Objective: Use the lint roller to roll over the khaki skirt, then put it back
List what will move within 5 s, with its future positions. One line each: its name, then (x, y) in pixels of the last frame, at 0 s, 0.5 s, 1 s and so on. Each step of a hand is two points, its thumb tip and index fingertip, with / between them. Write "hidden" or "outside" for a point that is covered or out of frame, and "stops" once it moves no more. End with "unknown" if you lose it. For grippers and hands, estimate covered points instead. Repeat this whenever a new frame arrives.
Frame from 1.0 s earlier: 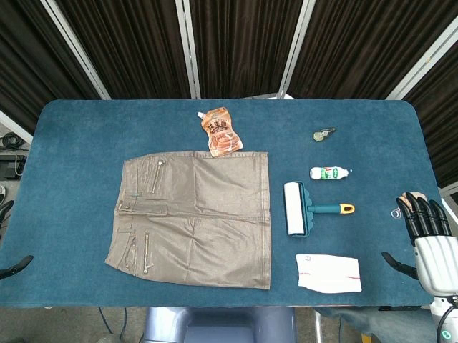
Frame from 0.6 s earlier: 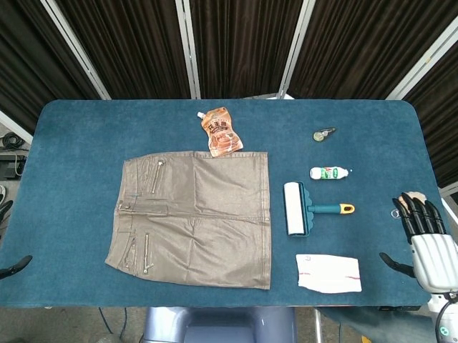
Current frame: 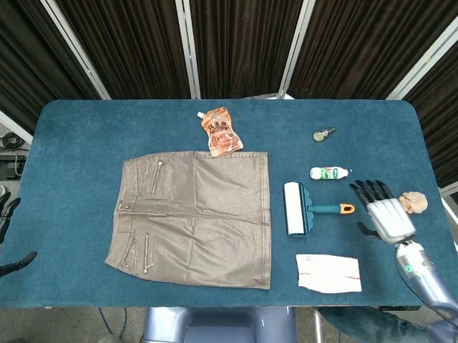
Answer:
teal lint roller: (311, 209) (311, 209) (311, 209) (312, 206) (307, 204) (270, 205) (239, 218) (239, 225) (276, 211) (268, 216) (227, 241)
right robot hand: (358, 223)/(351, 185) (336, 222)/(323, 191) (323, 216)/(311, 189) (322, 214)/(311, 192) (318, 210)/(308, 192) (280, 210)/(269, 193) (247, 220)/(236, 206) (244, 227)/(233, 214) (282, 216)/(273, 201) (274, 222)/(264, 206) (230, 244)/(220, 232)

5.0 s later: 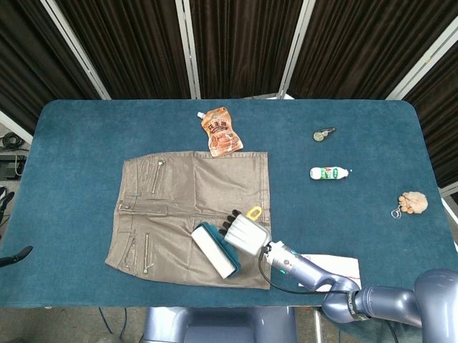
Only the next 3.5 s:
teal lint roller: (227, 241) (260, 220) (266, 217) (241, 235) (242, 234) (283, 212) (311, 206) (311, 209)
left robot hand: (32, 247)/(14, 192) (35, 248)/(17, 193) (38, 248)/(22, 193) (36, 248)/(19, 193) (34, 247)/(16, 193) (38, 248)/(22, 193) (39, 249)/(24, 194) (35, 250)/(17, 194)
right robot hand: (230, 244)/(220, 232) (265, 225)/(255, 211) (272, 221)/(262, 207) (245, 238)/(234, 225) (244, 238)/(234, 224) (286, 217)/(278, 202) (315, 213)/(307, 197) (334, 219)/(311, 177)

